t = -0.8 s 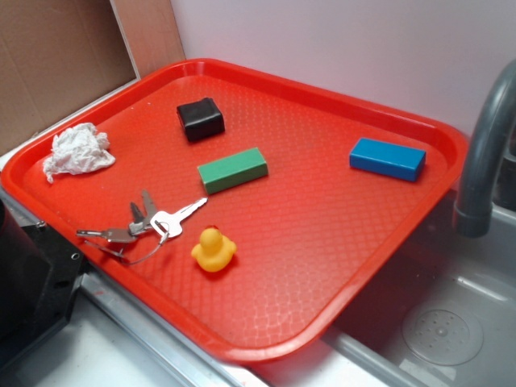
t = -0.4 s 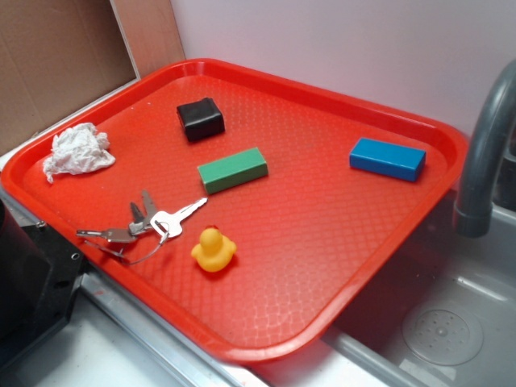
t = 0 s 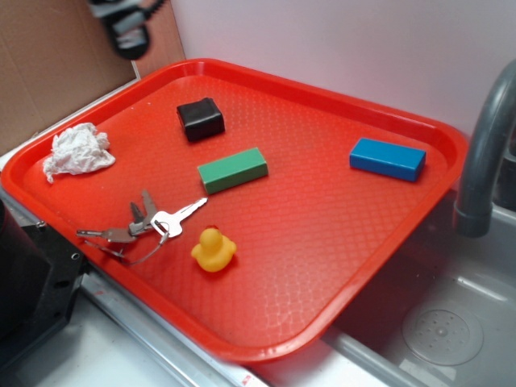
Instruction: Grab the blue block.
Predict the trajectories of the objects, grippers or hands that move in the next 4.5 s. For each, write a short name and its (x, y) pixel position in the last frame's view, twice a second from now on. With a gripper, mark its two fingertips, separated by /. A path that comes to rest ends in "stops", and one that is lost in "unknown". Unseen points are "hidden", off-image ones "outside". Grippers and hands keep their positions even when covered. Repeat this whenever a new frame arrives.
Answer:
blue block: (388, 159) (388, 159) (388, 159) (388, 159) (388, 159) (379, 162) (370, 165) (295, 130) (174, 71) (93, 25)
black robot gripper: (133, 55)/(139, 2) (171, 74)/(179, 21) (219, 86)/(235, 33) (307, 123)/(339, 63) (341, 159)/(377, 99) (352, 177)/(381, 124) (363, 194)/(385, 148) (308, 162)/(310, 121) (208, 97)/(182, 58) (139, 47)/(98, 11)

